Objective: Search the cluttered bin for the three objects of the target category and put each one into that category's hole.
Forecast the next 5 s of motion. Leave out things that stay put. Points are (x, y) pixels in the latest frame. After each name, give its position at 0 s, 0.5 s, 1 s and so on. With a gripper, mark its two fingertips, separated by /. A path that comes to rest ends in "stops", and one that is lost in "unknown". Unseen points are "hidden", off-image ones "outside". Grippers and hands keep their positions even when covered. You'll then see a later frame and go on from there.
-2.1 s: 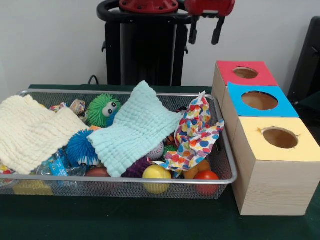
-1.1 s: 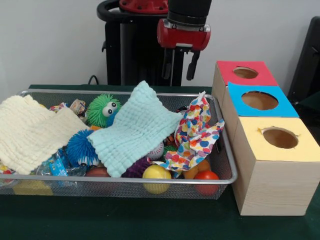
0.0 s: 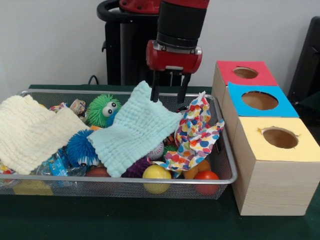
light blue cloth: (134, 130) (134, 130) (134, 130) (137, 131) (138, 135) (139, 134) (141, 133) (141, 134) (141, 135) (142, 136) (155, 137)
polka-dot crumpled paper: (193, 138) (193, 138) (193, 138) (187, 137) (184, 138) (182, 138) (180, 139) (183, 139) (190, 140) (193, 143) (197, 151)
gripper: (173, 103)/(155, 102) (159, 116)/(141, 116) (155, 128)/(137, 128) (155, 137)/(139, 138) (156, 144)/(140, 145) (156, 144)/(140, 146) (149, 147)/(149, 147) (149, 148)/(149, 148) (150, 142)/(150, 142) (156, 131)/(156, 131) (174, 128)/(173, 128)

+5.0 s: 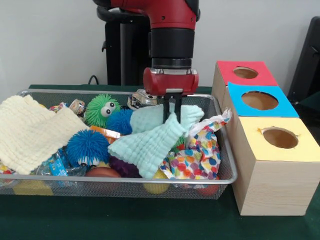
light blue cloth: (155, 137) (183, 134) (216, 125) (229, 118) (227, 113) (211, 113) (179, 114) (153, 114) (141, 114) (135, 112) (129, 110)
polka-dot crumpled paper: (197, 151) (203, 152) (206, 152) (203, 153) (198, 154) stops
gripper: (174, 128)/(173, 128) (200, 115)/(200, 115) (235, 107)/(234, 107) (252, 101)/(251, 101) (241, 94)/(240, 94) (222, 95)/(222, 95) (187, 97)/(186, 97) (152, 98)/(151, 98) (148, 99)/(148, 99) (144, 97)/(143, 97) (136, 95)/(136, 95)

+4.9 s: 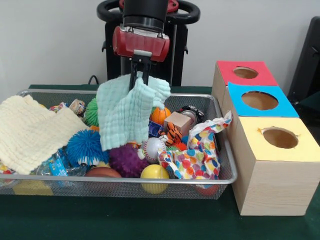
light blue cloth: (129, 109) (131, 114) (131, 120) (128, 122) (125, 122) (124, 123) (124, 124) (123, 125) (124, 126) (130, 128) (131, 127)
gripper: (136, 94)/(136, 94) (140, 102)/(139, 102) (141, 112)/(140, 112) (132, 113)/(132, 113) (120, 114)/(119, 114) (118, 119)/(118, 119) (125, 122)/(108, 120) (122, 126)/(104, 124) (128, 128)/(110, 128) (150, 122)/(132, 124) (154, 110)/(135, 112)

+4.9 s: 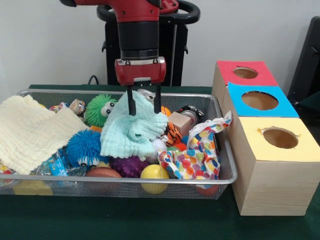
light blue cloth: (131, 127) (133, 127) (140, 127) (150, 127) (150, 127) (148, 128) (143, 130) (127, 137) (99, 138) (93, 142) (94, 143)
striped tiger toy: (171, 136) (171, 136) (172, 136) hidden hidden hidden hidden (158, 135) (155, 134) stops
green spiky ball with eyes: (102, 110) (102, 110) (102, 110) (102, 110) (102, 110) (102, 110) (99, 110) (97, 110) (104, 115) (103, 117) (106, 119)
small brown cube: (178, 124) (178, 124) (179, 123) (180, 123) (180, 123) (177, 124) (171, 126) (172, 128) stops
gripper: (154, 111)/(135, 114) (158, 110)/(140, 112) (182, 116)/(167, 120) (188, 122)/(173, 125) (186, 123)/(171, 126) (183, 125)/(169, 127) (174, 127)/(162, 128) (154, 130)/(140, 130) (109, 126)/(93, 124) (95, 122)/(78, 119) (101, 126)/(85, 125)

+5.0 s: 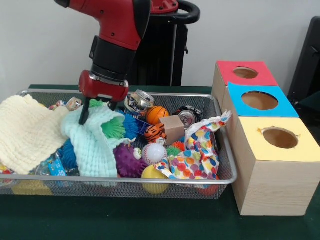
light blue cloth: (94, 143) (94, 137) (95, 134) (98, 138) stops
green spiky ball with eyes: (106, 119) (103, 116) (104, 116) (101, 113) stops
gripper: (100, 126)/(83, 124) (97, 117)/(80, 116) (91, 97)/(73, 95) (108, 78)/(89, 77) (131, 77)/(114, 78) (158, 85)/(142, 88) (170, 92)/(155, 95) (171, 94)/(156, 97) (164, 101)/(149, 103) (157, 116)/(142, 118) (153, 120)/(139, 121)

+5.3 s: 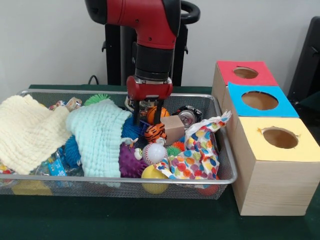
striped tiger toy: (155, 134) (157, 135) (159, 137) (161, 138) (164, 139) (168, 140) (172, 140) (176, 140) (179, 141) stops
gripper: (153, 124)/(138, 125) (154, 129)/(140, 131) (157, 134)/(142, 135) (160, 139)/(144, 140) (166, 142)/(151, 144) (172, 144)/(157, 146) (178, 144)/(163, 146) (182, 144)/(167, 146) (186, 146)/(173, 147) (180, 146)/(179, 146) (180, 146)/(179, 146)

